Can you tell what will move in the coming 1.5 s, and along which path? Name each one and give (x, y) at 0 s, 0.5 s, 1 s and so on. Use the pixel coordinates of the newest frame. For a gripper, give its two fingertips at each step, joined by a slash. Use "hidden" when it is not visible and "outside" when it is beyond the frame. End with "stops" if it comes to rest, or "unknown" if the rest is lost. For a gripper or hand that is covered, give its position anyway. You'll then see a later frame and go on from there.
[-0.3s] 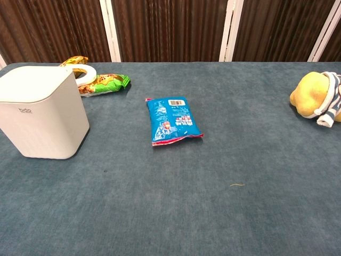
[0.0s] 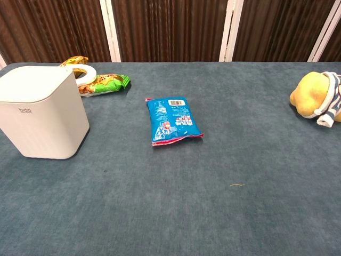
white trash bin lid: (31, 83) (31, 83) (30, 84) (33, 60)
left gripper: outside (8, 75)/(9, 77) (12, 85)/(12, 87) outside

